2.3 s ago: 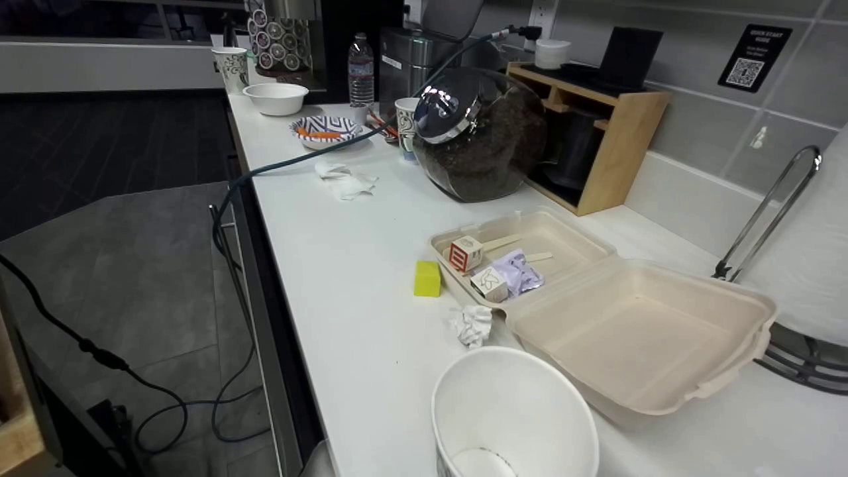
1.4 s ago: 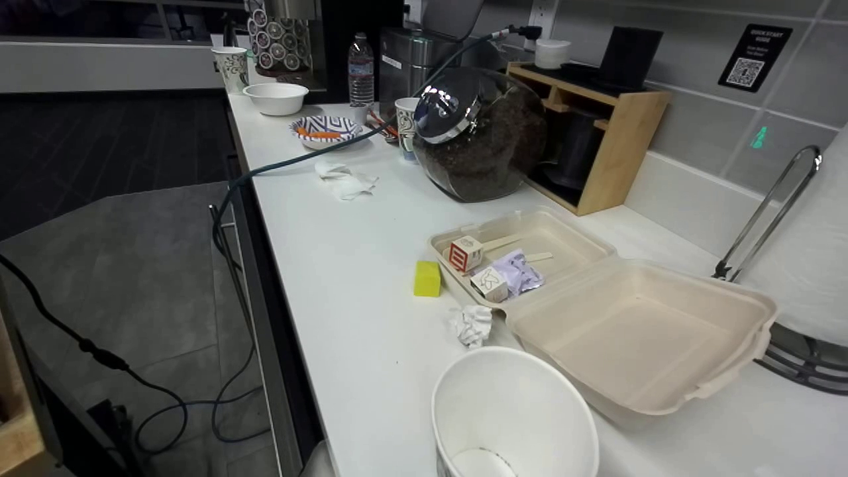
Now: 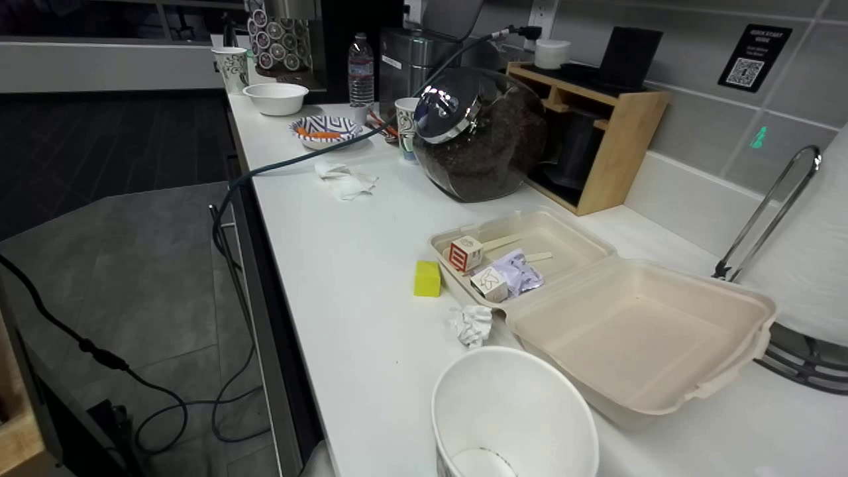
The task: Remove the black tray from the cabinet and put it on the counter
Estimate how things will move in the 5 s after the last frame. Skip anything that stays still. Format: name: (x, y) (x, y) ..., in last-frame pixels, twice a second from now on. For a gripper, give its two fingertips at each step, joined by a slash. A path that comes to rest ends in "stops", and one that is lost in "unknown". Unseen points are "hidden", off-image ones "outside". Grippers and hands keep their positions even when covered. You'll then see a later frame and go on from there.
black plastic tray: hidden hidden hidden hidden hidden hidden hidden hidden (257, 1) (264, 8) (270, 60)

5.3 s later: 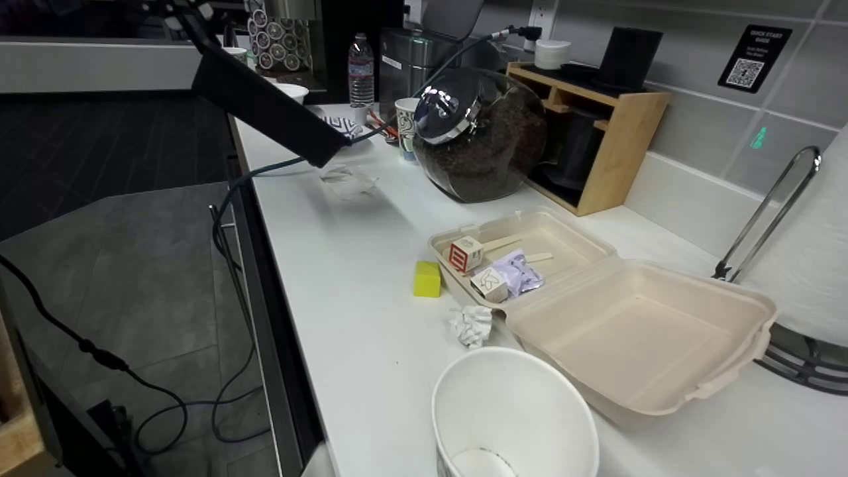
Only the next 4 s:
black plastic tray: (270, 107) (269, 130) (291, 145) (323, 156) (356, 167) (363, 175) (365, 183) (359, 193) (354, 200)
black robot gripper: (212, 60)/(220, 56) (213, 80)/(222, 76) (235, 100)/(245, 94) (269, 119)/(278, 113) (302, 138)/(311, 131) (307, 150)/(317, 143) (309, 160)/(318, 154) (301, 180)/(335, 161) (294, 196)/(350, 167)

